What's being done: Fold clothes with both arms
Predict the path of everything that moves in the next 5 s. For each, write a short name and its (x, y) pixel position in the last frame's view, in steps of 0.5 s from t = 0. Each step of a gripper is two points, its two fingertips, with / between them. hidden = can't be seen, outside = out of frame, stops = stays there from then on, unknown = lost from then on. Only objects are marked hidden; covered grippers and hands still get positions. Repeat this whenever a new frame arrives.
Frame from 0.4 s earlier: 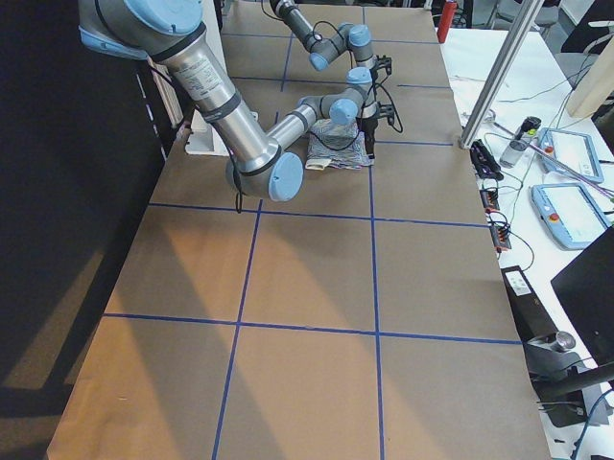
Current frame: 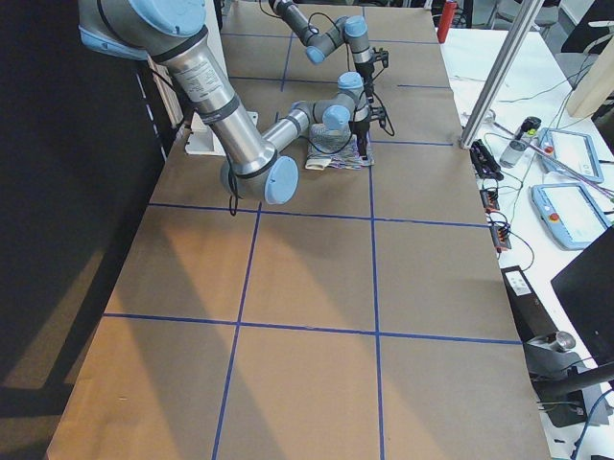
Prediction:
robot's left gripper: (371, 93)/(371, 104) (371, 93)/(370, 104) (370, 91)/(370, 102) (360, 69)/(356, 80) (359, 35)/(352, 47) (354, 24)/(350, 36) (349, 5)/(347, 16) outside/(335, 3) outside stops
robot's right gripper: (365, 145)/(365, 160) (362, 153)/(363, 166) (374, 160)/(377, 174) (387, 190)/(395, 208) (370, 260)/(382, 285) (329, 306)/(335, 338) (322, 304)/(326, 338) (322, 303)/(326, 337) (323, 305)/(326, 338) (322, 299)/(324, 334) (313, 307)/(313, 343)

